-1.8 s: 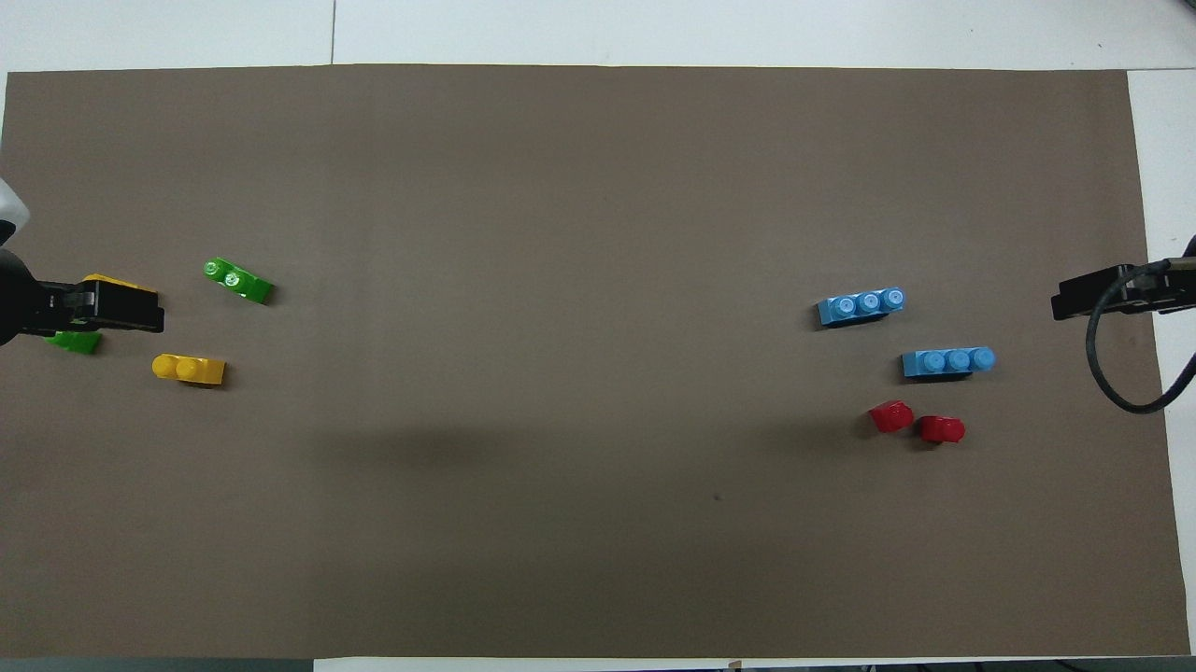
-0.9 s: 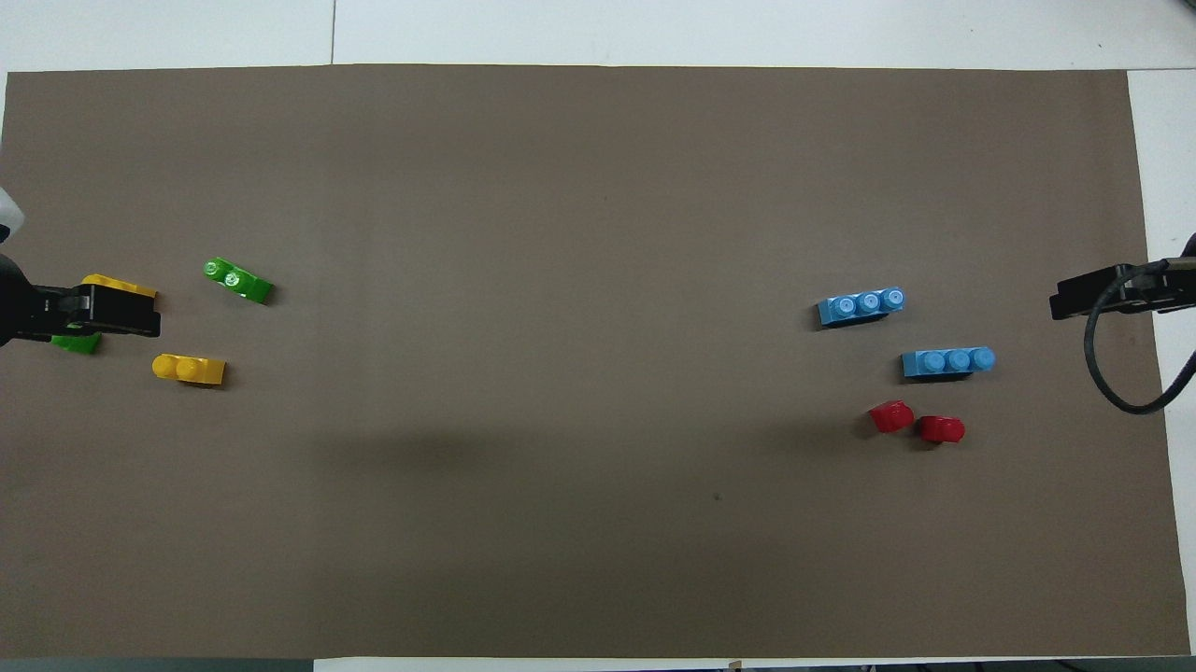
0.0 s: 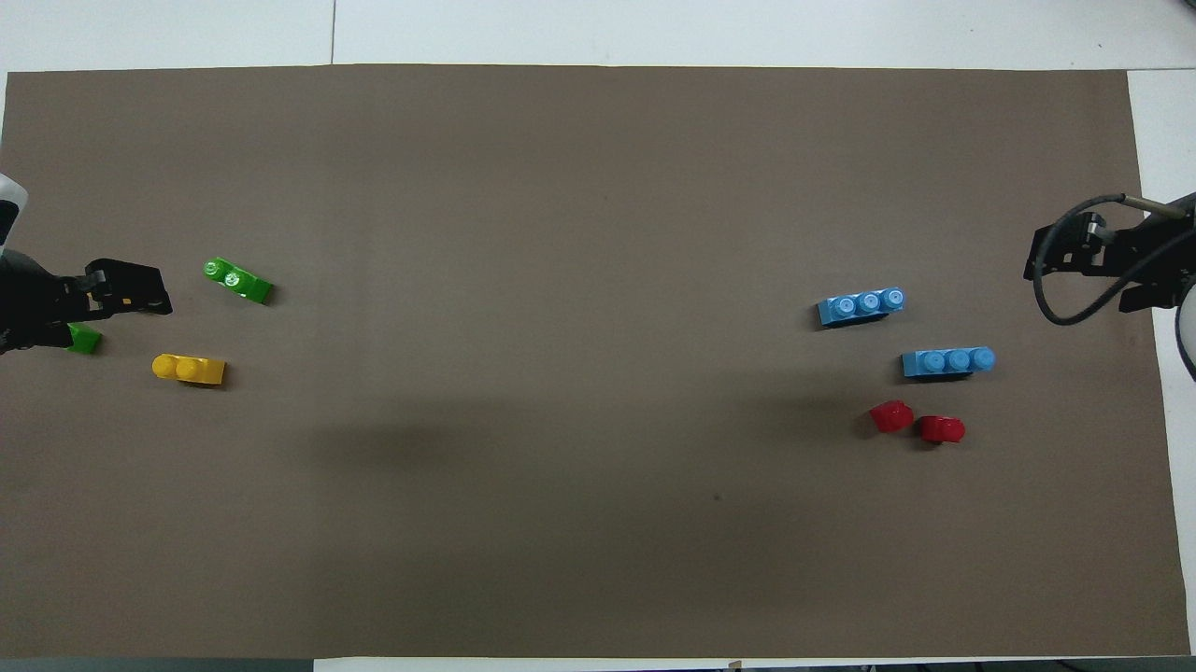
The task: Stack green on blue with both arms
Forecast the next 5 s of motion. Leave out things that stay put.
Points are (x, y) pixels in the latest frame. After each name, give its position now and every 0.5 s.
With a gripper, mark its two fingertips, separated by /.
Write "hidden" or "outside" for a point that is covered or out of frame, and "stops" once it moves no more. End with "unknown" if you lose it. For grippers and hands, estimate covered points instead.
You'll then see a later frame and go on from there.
blue toy brick: (861, 306) (861, 306) (861, 306) (861, 306) (861, 306) (861, 306) (861, 306) (861, 306) (860, 304) (812, 301) (747, 298)
robot's left gripper: (157, 302)/(63, 333) (165, 281)/(91, 333) (200, 263)/(143, 317) (221, 246)/(174, 301) (232, 231)/(195, 287) (232, 232)/(198, 288) (231, 239)/(199, 295) (239, 240)/(208, 296) (235, 250)/(218, 282) (228, 254)/(216, 274) (227, 248)/(214, 270)
robot's right gripper: (1126, 298)/(1033, 270) (1038, 292)/(976, 232) (937, 284)/(901, 219) (906, 294)/(880, 228) (904, 305)/(886, 239) (895, 323)/(874, 260) (899, 325)/(878, 262) (893, 324)/(875, 268) (879, 309)/(872, 287) (878, 287)/(872, 263) (774, 290)/(767, 264)

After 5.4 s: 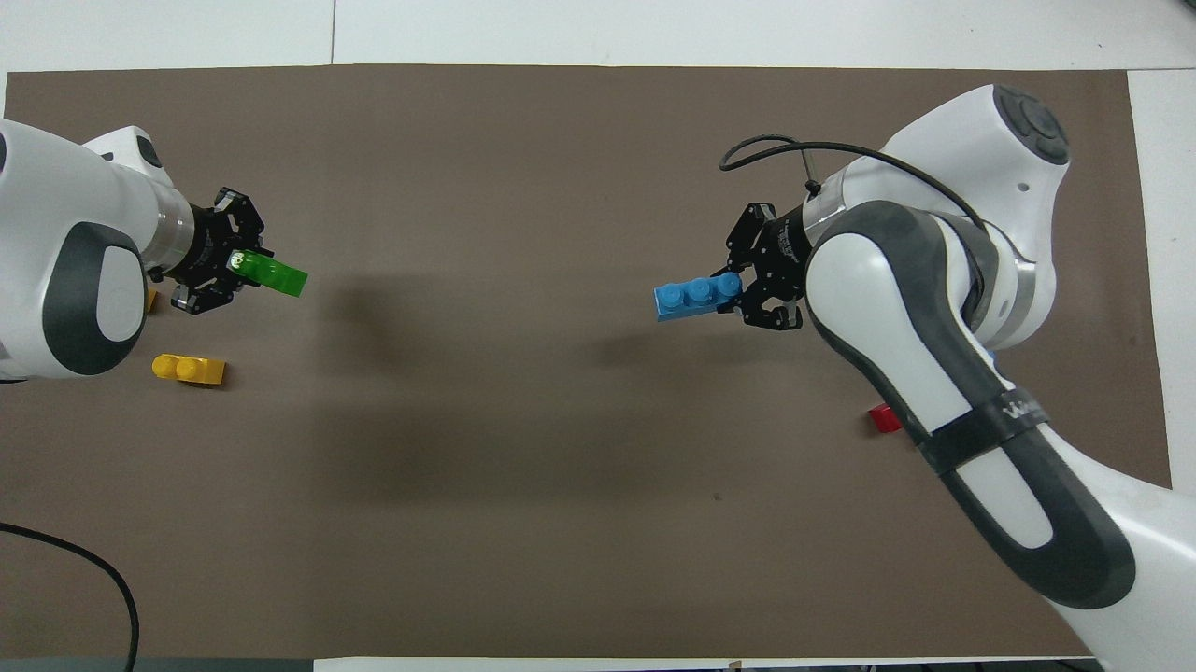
green toy brick: (269, 273) (397, 298) (490, 326) (526, 347) (536, 358) (541, 365) (551, 370) (562, 373) stops
blue toy brick: (699, 297) (624, 326) (593, 354) (572, 365) stops
robot's left gripper: (287, 256)/(277, 282) (397, 283)/(396, 311) (468, 312)/(469, 340) (511, 339)/(513, 367) (512, 347)/(513, 374) (521, 352)/(523, 378) (530, 353)/(531, 379) (542, 360)/(543, 385) (543, 359)/(544, 384) (522, 336)/(520, 405) (451, 312)/(443, 386)
robot's right gripper: (704, 311)/(699, 285) (632, 343)/(630, 317) (618, 363)/(616, 337) (590, 378)/(589, 354) (599, 383)/(597, 360) (599, 384)/(598, 360) (600, 384)/(599, 360) (600, 383)/(599, 360) (600, 383)/(599, 360) (600, 383)/(599, 360) (611, 397)/(609, 338)

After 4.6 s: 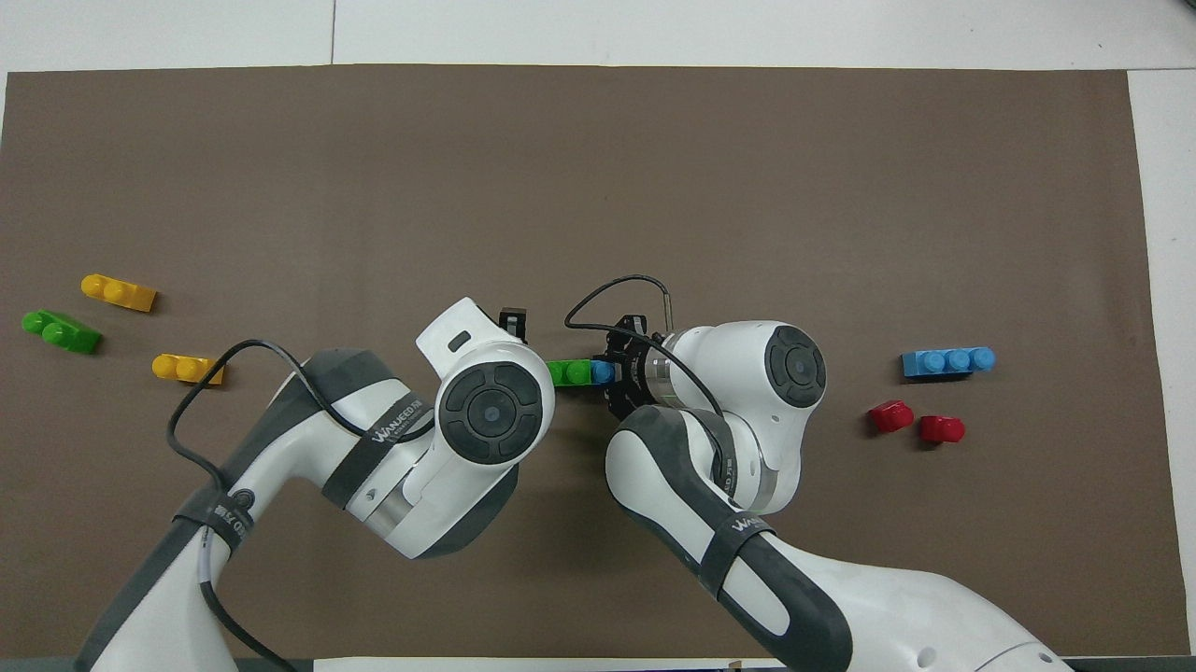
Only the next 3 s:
robot's left gripper: (512, 335)/(508, 405) (437, 306)/(428, 381) (377, 283)/(358, 357) (281, 254)/(245, 325) (211, 261)/(143, 314) (183, 279)/(91, 300) (155, 314)/(52, 327)
robot's right gripper: (600, 384)/(599, 360) (620, 389)/(619, 324) (754, 332)/(749, 262) (907, 311)/(859, 251) (1074, 315)/(985, 292) (1146, 317)/(1045, 312) (1159, 311)/(1055, 307)

